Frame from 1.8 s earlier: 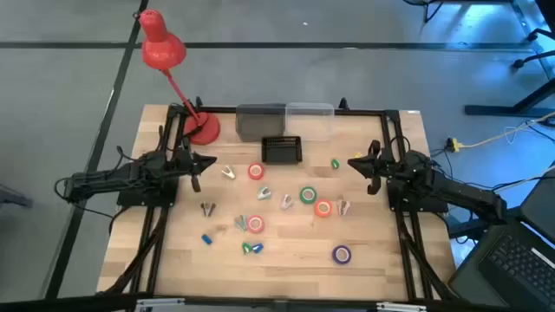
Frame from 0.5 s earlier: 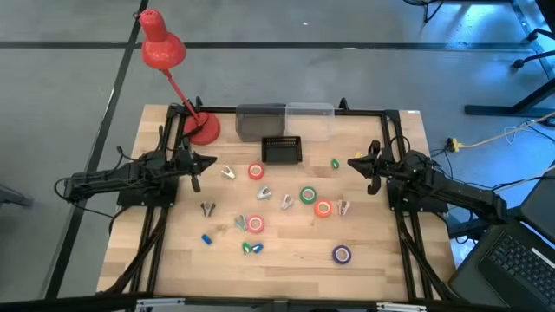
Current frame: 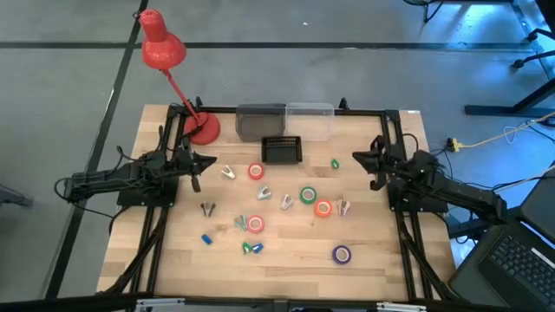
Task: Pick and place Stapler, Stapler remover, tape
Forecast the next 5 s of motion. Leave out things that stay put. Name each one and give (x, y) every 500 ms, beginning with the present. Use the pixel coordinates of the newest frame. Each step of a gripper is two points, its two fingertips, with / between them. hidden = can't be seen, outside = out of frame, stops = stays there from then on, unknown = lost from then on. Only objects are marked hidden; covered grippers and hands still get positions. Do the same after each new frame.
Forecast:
robot's left gripper: (218, 159)/(218, 159) (217, 159)/(217, 159) (216, 153)/(216, 154) (214, 148)/(214, 148) (210, 142)/(210, 142) (212, 145)/(212, 145) stops
robot's right gripper: (353, 155)/(353, 153) (347, 156)/(347, 154) (340, 143)/(341, 142) (331, 155)/(337, 151) (331, 161)/(339, 156) (333, 165)/(339, 161) (327, 164)/(329, 163) (294, 158)/(295, 156) (278, 148)/(279, 145) (273, 146)/(273, 144) (272, 151)/(275, 140)

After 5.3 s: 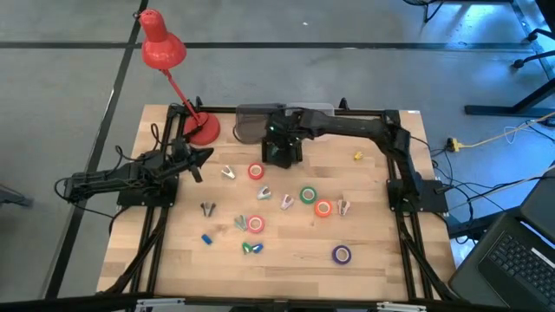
green tape roll: (308, 195) (308, 195) (308, 195) (308, 195) hidden (304, 122) (302, 122) (298, 121) stops
robot's right gripper: (280, 157)/(284, 144) (310, 193)/(314, 181) (309, 189)/(314, 178) (310, 191)/(316, 182) (309, 181)/(310, 180) (309, 124)/(310, 123) (302, 114)/(303, 113) (299, 117)/(301, 114) (300, 122)/(307, 112) (309, 180)/(312, 167) (319, 205)/(323, 193)

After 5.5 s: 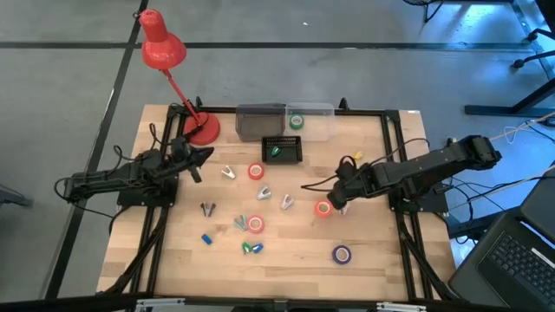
robot's left gripper: (215, 150)/(215, 150) (221, 166)/(222, 170) (233, 162)/(233, 172) (231, 169)/(227, 176) (225, 172)/(223, 178) (225, 173)/(223, 179) (224, 175)/(223, 179) (223, 170)/(223, 170) (250, 142)/(250, 142) (253, 119)/(253, 119) (250, 127)/(250, 128)
robot's right gripper: (335, 190)/(346, 181) (325, 170)/(336, 160) (321, 167)/(331, 156) stops

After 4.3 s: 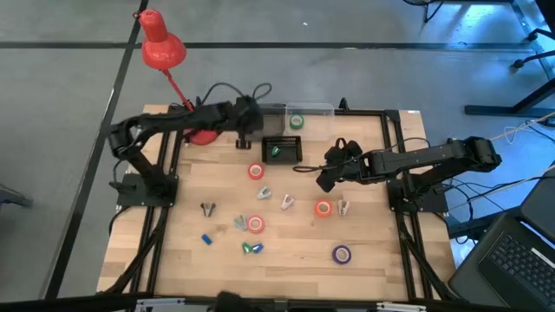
robot's left gripper: (253, 123)/(253, 123) (249, 124)/(249, 124) (251, 126)/(251, 128) (247, 124)/(248, 133) (240, 178)/(239, 186) (239, 212)/(238, 220) (217, 234)/(214, 242) (209, 234)/(204, 241) (210, 237)/(208, 240) (251, 198)/(250, 202) (267, 140)/(267, 143)

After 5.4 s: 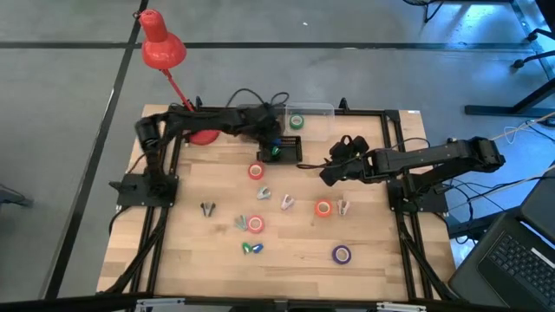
blue mini stapler: (276, 140) (283, 148) (284, 150) hidden (285, 148) stops
orange tape roll: (323, 208) (323, 208) (323, 208) (323, 208) (323, 208) (323, 208) (323, 208) (323, 208) (323, 199) (320, 168) (316, 133)
robot's left gripper: (275, 142)/(275, 145) (282, 150)/(282, 153) (281, 153)/(281, 157) (282, 147)/(282, 160) (283, 141)/(284, 154) (272, 156)/(271, 172) (242, 155)/(240, 173) (243, 159)/(241, 177) (243, 162)/(241, 179) (246, 156)/(247, 172) (245, 149)/(248, 165)
robot's right gripper: (325, 158)/(336, 148) (326, 159)/(337, 148) (326, 159)/(337, 148) (326, 159)/(337, 148) (328, 160)/(338, 150) (330, 189)/(338, 177) (327, 206)/(335, 195) (324, 206)/(331, 196) (325, 194)/(326, 192) (319, 139)/(320, 138) (318, 117)/(319, 116)

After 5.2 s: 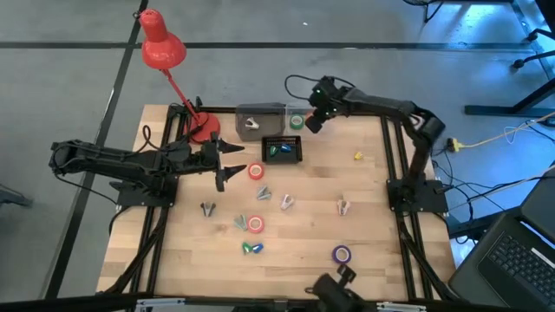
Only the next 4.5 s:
robot's left gripper: (245, 149)/(248, 165) (245, 150)/(248, 166) (246, 153)/(248, 169) (246, 153)/(248, 169) (246, 155)/(247, 172) (245, 163)/(246, 177) (224, 183)/(232, 191) (201, 202)/(211, 205) (196, 204)/(206, 207) (201, 204)/(202, 205)
robot's right gripper: (315, 116)/(316, 116) (313, 115)/(314, 114) (316, 115)/(316, 114) (316, 117)/(317, 116) (312, 118)/(319, 110) (319, 140)/(324, 131) (322, 170)/(326, 161) stops

